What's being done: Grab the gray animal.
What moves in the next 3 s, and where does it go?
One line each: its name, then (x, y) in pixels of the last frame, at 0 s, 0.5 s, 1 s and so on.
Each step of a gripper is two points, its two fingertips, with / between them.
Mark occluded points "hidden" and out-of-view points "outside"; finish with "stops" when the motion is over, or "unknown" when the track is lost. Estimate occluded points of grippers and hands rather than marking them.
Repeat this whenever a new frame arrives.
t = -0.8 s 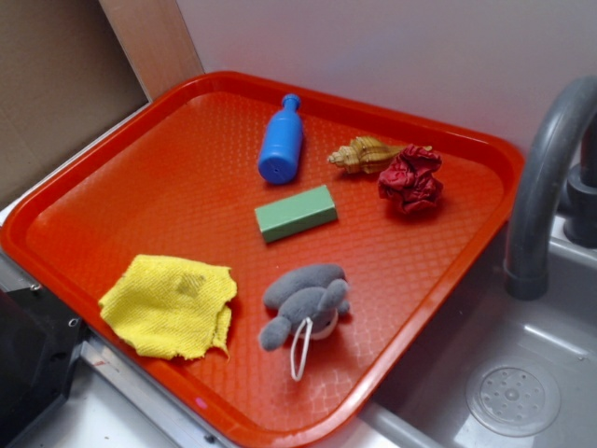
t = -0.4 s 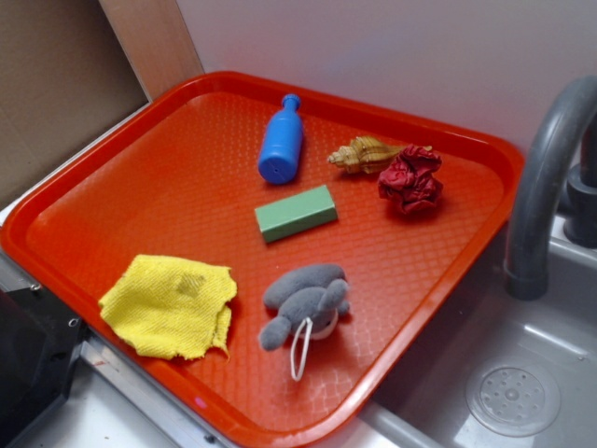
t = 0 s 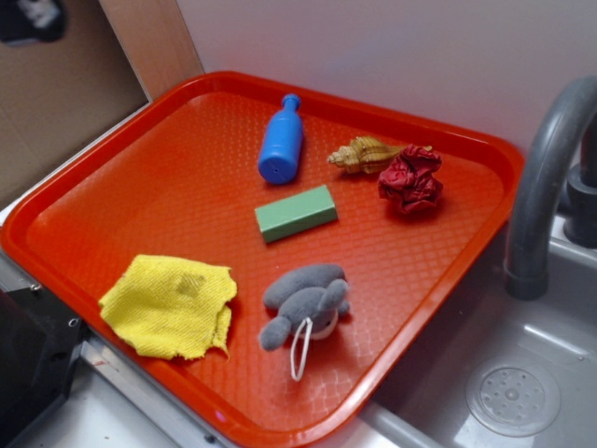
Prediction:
gray plush animal: (305, 303) (305, 303) (305, 303) (303, 308) (269, 268) (190, 158) (110, 49)
black robot gripper: outside outside (191, 210)/(308, 177) (243, 273)/(351, 246) (231, 274)/(329, 257) (163, 160)/(241, 159) (96, 45)/(154, 61)

